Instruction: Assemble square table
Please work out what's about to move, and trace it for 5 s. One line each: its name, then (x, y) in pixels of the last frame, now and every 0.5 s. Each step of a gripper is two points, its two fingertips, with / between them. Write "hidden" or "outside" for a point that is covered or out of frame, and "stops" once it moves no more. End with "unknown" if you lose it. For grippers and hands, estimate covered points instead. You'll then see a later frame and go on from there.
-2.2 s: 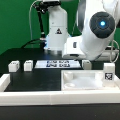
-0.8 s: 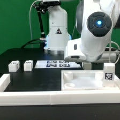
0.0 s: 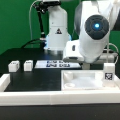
white table leg: (86, 65) (85, 65) (81, 54) (79, 54) (79, 51) (79, 50) (74, 51) (72, 52) (70, 53) (67, 55) (65, 57)
gripper: (82, 64)/(90, 65) (82, 64)/(89, 65) (78, 54)/(85, 54) (76, 53)/(84, 53) (75, 50)/(83, 49) (75, 48)/(83, 47) (70, 48)/(78, 48) (67, 48)/(76, 48) (65, 50)/(74, 51) (63, 51)/(73, 52) (60, 51)/(70, 52)

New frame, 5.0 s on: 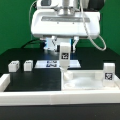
white table leg: (65, 57) (63, 59) (63, 62) (62, 66) (68, 70) (70, 71) (72, 73) (71, 76) (70, 75) stops
white square tabletop: (91, 80) (91, 80) (91, 80) (91, 80) (91, 80) (91, 80) (90, 80) (88, 80) stops
gripper: (60, 51)/(70, 52) (58, 54)/(68, 54) (55, 56)/(65, 56) (58, 61)/(68, 61) (62, 64)/(72, 64) (64, 66)/(74, 66) (66, 69)/(76, 69) (66, 71)/(76, 72) (62, 72)/(80, 72) (60, 72)/(82, 72) (57, 62)/(80, 62)

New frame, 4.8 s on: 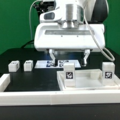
gripper: (58, 65)/(81, 65) (59, 64)/(81, 63) (58, 67)/(80, 65) (57, 71)/(79, 69) (63, 70)/(73, 69) (64, 70)/(74, 70) (66, 70)/(74, 71) (67, 69)/(74, 72) (62, 69)/(80, 72) (60, 71)/(82, 71) (60, 72)/(82, 70)

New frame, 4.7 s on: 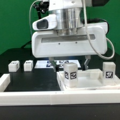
gripper: (59, 71)/(82, 70) (59, 73)/(82, 70) (61, 73)/(77, 71) (64, 73)/(74, 71) (64, 72)/(74, 72) (66, 72)/(74, 73) (67, 72)/(73, 74) (63, 71)/(80, 74) (61, 72)/(82, 73) (62, 73)/(85, 72) (61, 74)/(83, 71)

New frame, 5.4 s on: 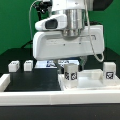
gripper: (60, 74)/(80, 71) (66, 73)/(75, 72) (66, 73)/(76, 72) (66, 72)/(75, 73) (68, 72)/(74, 74) (65, 71)/(79, 75) (60, 72)/(81, 73) (60, 73)/(83, 73) (60, 74)/(82, 72) (63, 74)/(78, 72) (66, 74)/(75, 72)

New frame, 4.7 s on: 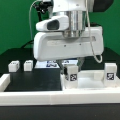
gripper: (66, 74)/(75, 72) (66, 73)/(75, 73) (67, 73)/(77, 73) (69, 72)/(77, 74) (69, 72)/(76, 74) (63, 72)/(83, 74) (61, 73)/(83, 73) (60, 74)/(82, 72) (61, 75)/(80, 72) (65, 74)/(74, 72) (65, 74)/(74, 73)

